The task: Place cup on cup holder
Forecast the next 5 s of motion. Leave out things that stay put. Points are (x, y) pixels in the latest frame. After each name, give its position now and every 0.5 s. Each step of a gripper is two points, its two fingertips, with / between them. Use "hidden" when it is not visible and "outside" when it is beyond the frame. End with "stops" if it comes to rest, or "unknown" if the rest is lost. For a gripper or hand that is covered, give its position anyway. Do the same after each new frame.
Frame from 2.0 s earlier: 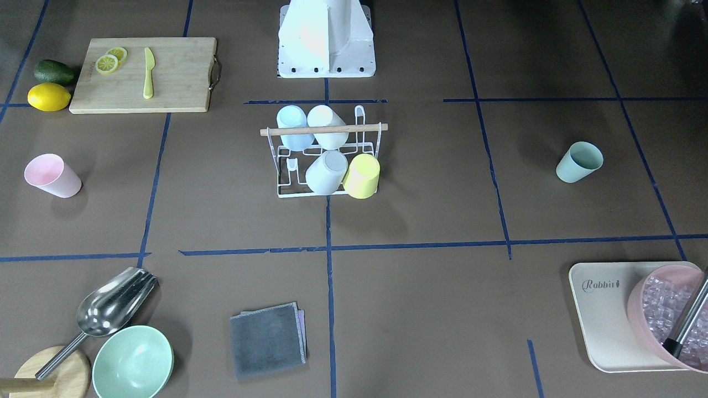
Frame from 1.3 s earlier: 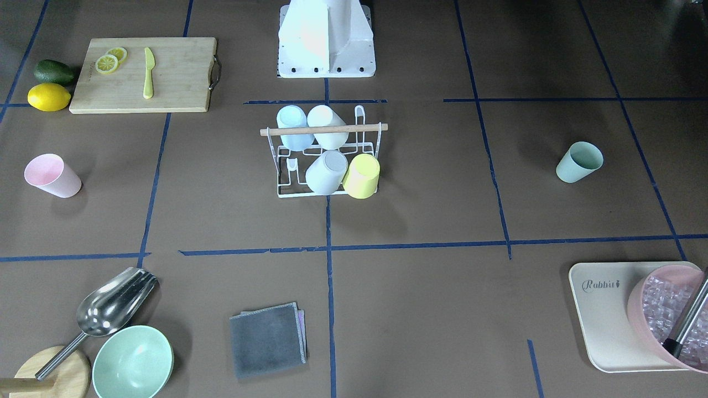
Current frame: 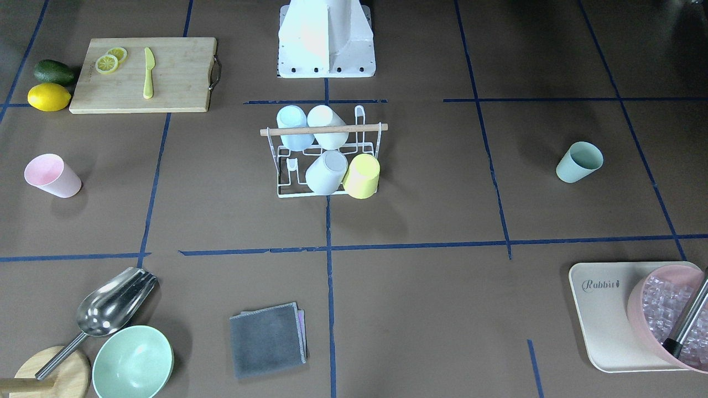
robot's left gripper: outside outside outside/(671, 146) (670, 184)/(625, 174) (622, 184)/(581, 173) (617, 183)/(576, 173) (607, 180)/(567, 170) (602, 178)/(564, 170) (598, 174)/(560, 168) (591, 165)/(555, 161) (590, 159)/(554, 155)
robot's right gripper: outside outside outside outside (57, 187)/(5, 204) (91, 175)/(47, 197) (85, 175)/(43, 198) (95, 180)/(51, 199) (91, 186)/(48, 205) (93, 179)/(53, 200) (80, 171)/(40, 193)

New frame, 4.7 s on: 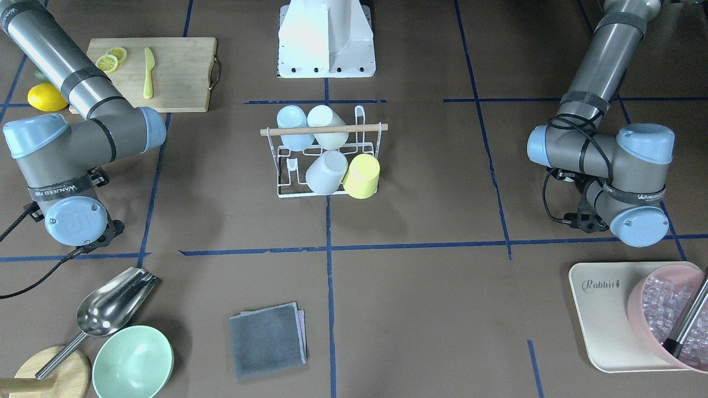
pink cup: hidden hidden (53, 176) (53, 176) (53, 175) (52, 174) (53, 174) (79, 175) (126, 175) (173, 167) (218, 153)
mint green cup: hidden hidden hidden hidden (569, 157) (544, 176) (523, 177) (506, 155) (492, 119) (464, 89) (423, 66)
robot's left gripper: (591, 163)/(555, 159) (589, 159)/(553, 155) (582, 156)/(555, 152) (586, 154)/(558, 149) (585, 157)/(555, 146) (559, 189)/(531, 168) (531, 197)/(504, 170) (510, 185)/(485, 155) (494, 142)/(467, 112) (471, 109)/(445, 83) (416, 70)/(392, 43)
robot's right gripper: (88, 176)/(48, 198) (81, 168)/(43, 191) (76, 164)/(40, 189) (69, 163)/(33, 189) (69, 160)/(33, 187) (63, 160)/(35, 182) (61, 159)/(34, 181) (96, 164)/(71, 187) (149, 171)/(130, 199) (175, 148)/(155, 184) (241, 152)/(227, 184)

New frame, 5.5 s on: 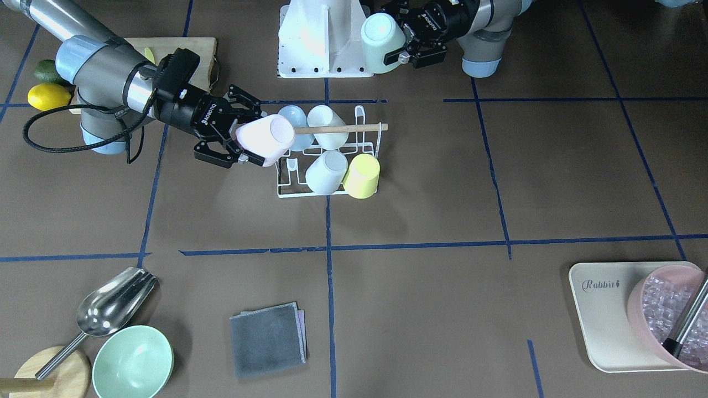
pink cup: (264, 138) (278, 142) (291, 145) (293, 146) (293, 147) (294, 149) (294, 151) (294, 155) (294, 163) (293, 171) (293, 174)
mint green cup: (383, 43) (375, 64) (367, 85) (370, 91) (370, 95) (368, 98) (365, 101) (363, 106) (362, 112) (361, 119) (361, 121)
robot's left gripper: (382, 60)/(364, 36) (368, 83)/(351, 60) (367, 102)/(350, 80) (371, 109)/(355, 87) (367, 107)/(350, 85) (364, 111)/(347, 89) (363, 118)/(346, 96) (364, 120)/(347, 99) (371, 123)/(348, 93) (376, 113)/(351, 82) (379, 115)/(347, 85)
robot's right gripper: (280, 134)/(266, 164) (297, 140)/(280, 169) (308, 139)/(292, 167) (310, 139)/(294, 166) (309, 145)/(293, 172) (309, 146)/(293, 173) (309, 147)/(294, 174) (310, 139)/(289, 176) (312, 134)/(291, 172) (299, 136)/(273, 176) (200, 180)/(164, 212)

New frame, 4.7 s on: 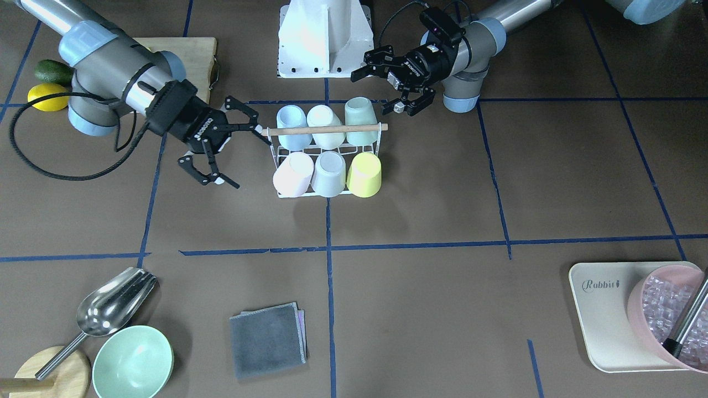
robot's left gripper: (379, 111)/(351, 80) (379, 120)/(345, 91) (394, 135)/(353, 103) (436, 140)/(390, 108) (506, 147)/(458, 121) (591, 159)/(544, 145) (644, 168)/(601, 164) outside/(681, 161) outside stops
robot's right gripper: (274, 148)/(245, 187) (163, 186)/(123, 213) (14, 154)/outside outside outside outside outside outside outside outside outside

